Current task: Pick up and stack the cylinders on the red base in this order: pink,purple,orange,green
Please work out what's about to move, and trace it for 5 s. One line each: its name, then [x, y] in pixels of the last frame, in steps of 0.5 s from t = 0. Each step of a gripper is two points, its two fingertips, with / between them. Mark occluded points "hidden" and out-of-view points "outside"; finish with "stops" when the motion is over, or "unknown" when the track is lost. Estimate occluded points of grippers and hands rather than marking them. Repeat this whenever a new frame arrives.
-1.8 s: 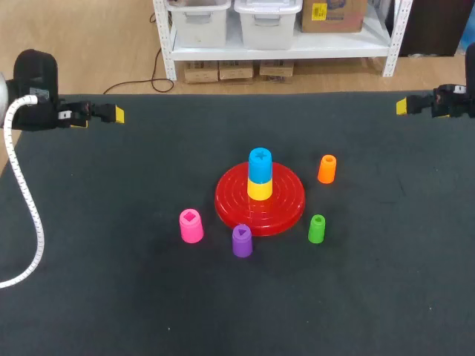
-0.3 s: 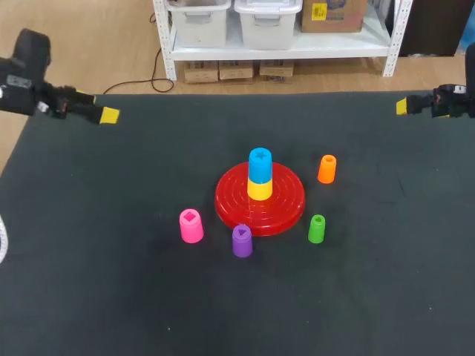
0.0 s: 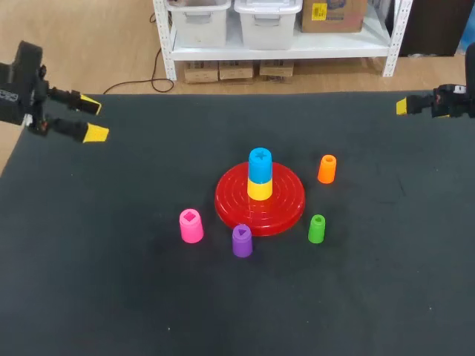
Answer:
robot's left gripper: [98, 110]/[105, 134] [128, 100]/[121, 138] [143, 106]/[131, 146] [145, 105]/[134, 143] [148, 108]/[137, 145] stops
robot's right gripper: [399, 110]/[432, 113] [399, 110]/[432, 113] [399, 110]/[432, 113] [399, 110]/[432, 113] [399, 110]/[432, 113] [380, 91]/[412, 83] [335, 106]/[359, 75] [314, 106]/[325, 64] [242, 163]/[234, 118] [207, 197]/[194, 158] [206, 218]/[194, 178]

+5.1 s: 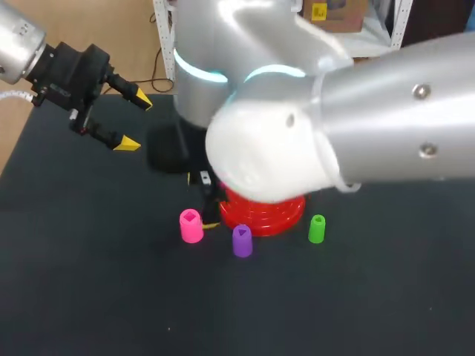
pink cylinder: [191, 226] [191, 226] [191, 226] [191, 226] [191, 226] [191, 226] [191, 227] [191, 225] [199, 178] [225, 151] [244, 136]
robot's right gripper: [207, 224]/[195, 184] [201, 241]/[187, 201] [197, 243]/[183, 204] [201, 248]/[186, 209] [200, 245]/[186, 207] [197, 245]/[183, 207] [193, 236]/[184, 215] [191, 230]/[185, 215] [198, 182]/[195, 165] [224, 146]/[221, 129] [246, 133]/[245, 118]

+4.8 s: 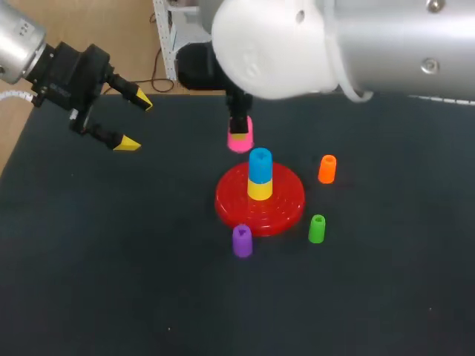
pink cylinder: [240, 134] [249, 138] [257, 142] [260, 144] [261, 145] [262, 147] [261, 148] [261, 148] [261, 148] [260, 148] hidden
robot's right gripper: [239, 136]/[237, 120] [252, 135]/[252, 120] [255, 142]/[256, 126] [259, 146]/[260, 131] [259, 147]/[260, 133] [259, 150]/[260, 136] [260, 154]/[261, 139] [258, 155]/[259, 140] [246, 148]/[249, 113] [242, 180]/[233, 137] [246, 223]/[238, 179]

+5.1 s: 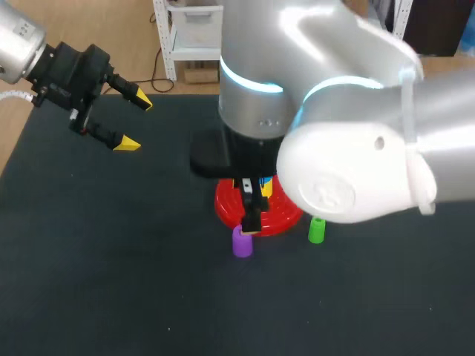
purple cylinder: [242, 241] [242, 241] [242, 241] [242, 241] [242, 241] [242, 242] [239, 237] [241, 219] [249, 182] [257, 146] [264, 126]
robot's right gripper: [248, 229]/[240, 186] [247, 246]/[240, 203] [249, 256]/[242, 213] [248, 258]/[242, 217] [247, 261]/[240, 221] [247, 254]/[243, 221] [246, 245]/[244, 230] [235, 216]/[235, 201] [253, 146]/[253, 131] [266, 124]/[267, 109] [268, 127]/[270, 113]

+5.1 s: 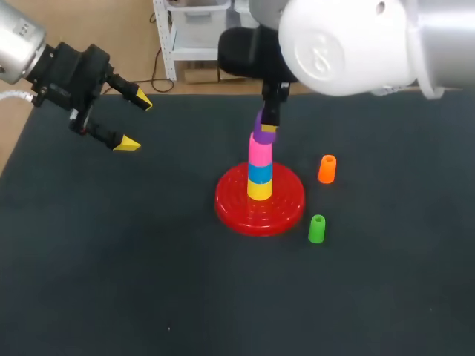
robot's right gripper: [269, 128]/[270, 114] [266, 128]/[268, 114] [265, 131]/[266, 117] [264, 131]/[264, 118] [265, 129]/[264, 115] [261, 128]/[259, 114] [260, 130]/[258, 117] [262, 131]/[262, 118] [264, 135]/[264, 122] [262, 131]/[262, 118] [258, 129]/[259, 92]

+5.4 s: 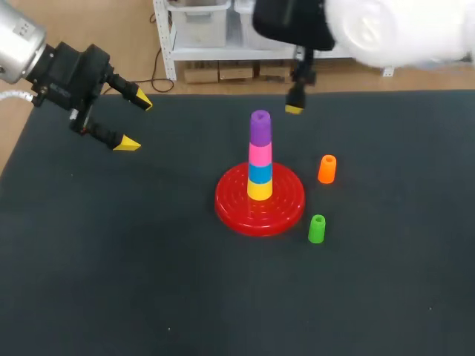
orange cylinder: [327, 169] [327, 169] [327, 169] [327, 169] [327, 169] [327, 169] [327, 170] [326, 163] [318, 118] [296, 74] [282, 83]
robot's right gripper: [295, 110]/[303, 71] [329, 144]/[339, 110] [327, 170]/[339, 139] [324, 175]/[340, 147] [324, 177]/[340, 150] [323, 177]/[340, 151] [326, 172]/[334, 158] [326, 168]/[331, 159] [323, 118]/[327, 108] [298, 68]/[298, 55] [283, 88]/[281, 75]

